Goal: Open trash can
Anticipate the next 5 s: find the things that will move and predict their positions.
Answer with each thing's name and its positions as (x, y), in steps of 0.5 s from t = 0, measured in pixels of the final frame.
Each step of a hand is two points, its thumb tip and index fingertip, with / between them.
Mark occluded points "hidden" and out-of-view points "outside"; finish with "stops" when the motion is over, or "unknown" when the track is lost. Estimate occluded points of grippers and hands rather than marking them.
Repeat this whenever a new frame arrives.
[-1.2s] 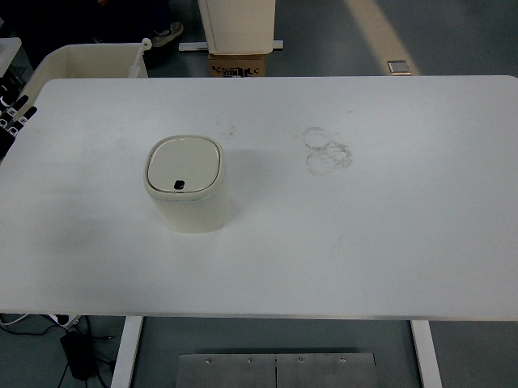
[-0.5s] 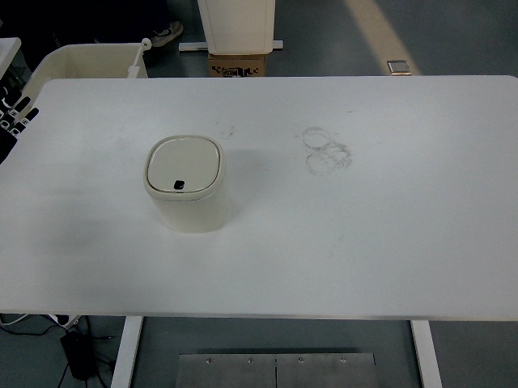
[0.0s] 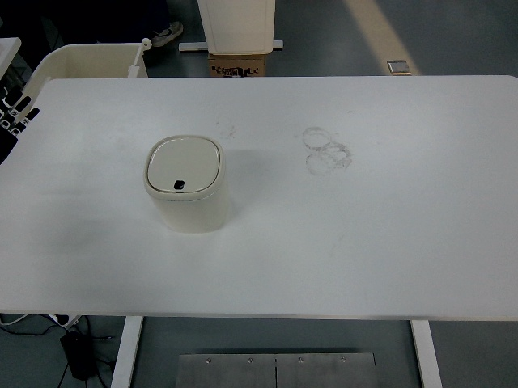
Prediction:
black and white robot hand: (38, 109)/(30, 98) outside outside outside (83, 88)/(80, 70) (147, 179)/(143, 144) (157, 199)/(164, 152) (153, 218)/(168, 164) (158, 225)/(174, 173) (159, 233)/(174, 182) (156, 234)/(172, 183)

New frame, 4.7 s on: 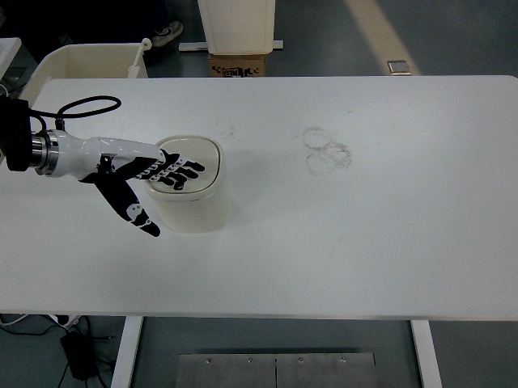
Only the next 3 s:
small cream trash can with hinged lid: (186, 183) (186, 183) (186, 176) (185, 168) stops
black and white robot hand: (158, 234)/(173, 183) (155, 233)/(171, 182) (135, 156)/(140, 117) (115, 79)/(109, 52) outside outside outside

